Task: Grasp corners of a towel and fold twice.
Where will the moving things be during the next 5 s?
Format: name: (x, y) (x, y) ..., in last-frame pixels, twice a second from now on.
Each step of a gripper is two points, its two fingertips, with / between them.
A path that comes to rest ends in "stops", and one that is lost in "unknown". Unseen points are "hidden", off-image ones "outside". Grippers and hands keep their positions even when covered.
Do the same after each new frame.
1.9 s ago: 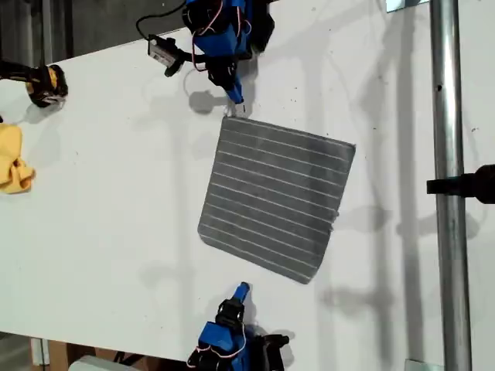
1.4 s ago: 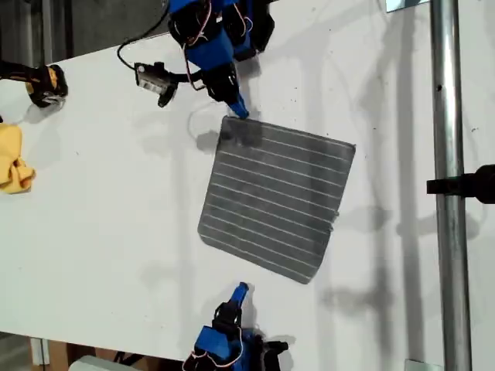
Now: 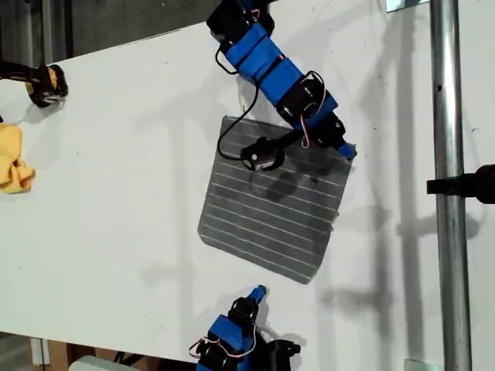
gray striped towel: (276, 196) (276, 196) (275, 195) (274, 194) (274, 194) (274, 194) (274, 194) (272, 194) (272, 195) (277, 196) (261, 194)
robot's left gripper: (263, 283)/(263, 284) (262, 287)/(262, 287) (262, 287)/(262, 287) (259, 291)/(259, 291) (289, 262)/(288, 262) (289, 275)/(271, 286) (301, 265)/(286, 274) (307, 267)/(299, 271) (304, 271)/(303, 271) (313, 269)/(312, 270) (272, 261)/(272, 261)
robot's right gripper: (333, 134)/(346, 152) (335, 135)/(346, 152) (342, 144)/(349, 153) (334, 137)/(334, 138) (333, 143)/(334, 143) (334, 143)/(334, 144) (334, 144)/(334, 144) (334, 144)/(335, 144) (331, 144)/(331, 144) (342, 132)/(342, 133) (278, 137)/(278, 137)

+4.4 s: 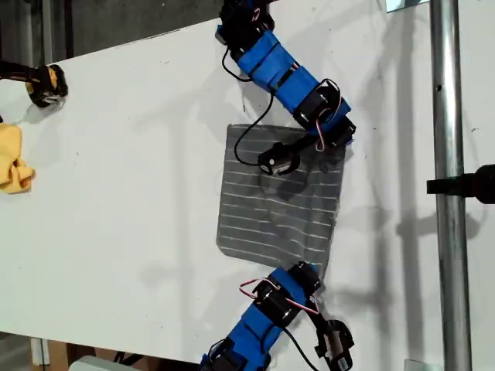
gray striped towel: (281, 197) (263, 194) (255, 193) (249, 192) stops
robot's left gripper: (313, 269)/(312, 270) (286, 264)/(285, 265) (231, 249)/(231, 250) (217, 248)/(216, 249) (238, 248)/(238, 249) (248, 250)/(247, 251) (238, 262)/(231, 272) (232, 281)/(228, 294) (250, 282)/(250, 288) (253, 283)/(253, 289) (254, 284)/(254, 290)
robot's right gripper: (342, 134)/(342, 135) (292, 135)/(292, 135) (238, 132)/(238, 133) (219, 119)/(219, 119) (248, 121)/(248, 122) (259, 125)/(259, 125) (252, 108)/(257, 125) (239, 84)/(237, 106) (263, 83)/(257, 112) (249, 106)/(245, 134) (249, 125)/(247, 146)

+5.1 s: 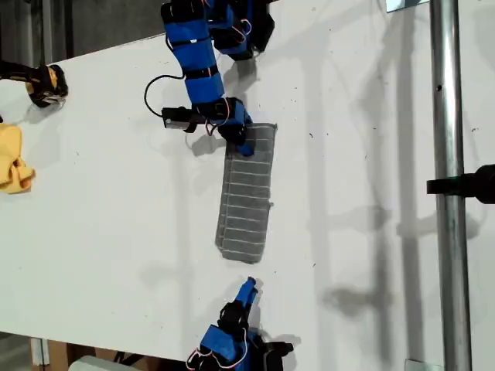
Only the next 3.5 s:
gray striped towel: (246, 192) (244, 185) (242, 182) (240, 180) stops
robot's right gripper: (249, 127)/(247, 147) (241, 136)/(241, 137) (237, 91)/(237, 92) (228, 154)/(228, 155) (234, 181)/(233, 188) (201, 190)/(198, 200) (222, 116)/(222, 116) (247, 94)/(247, 98)

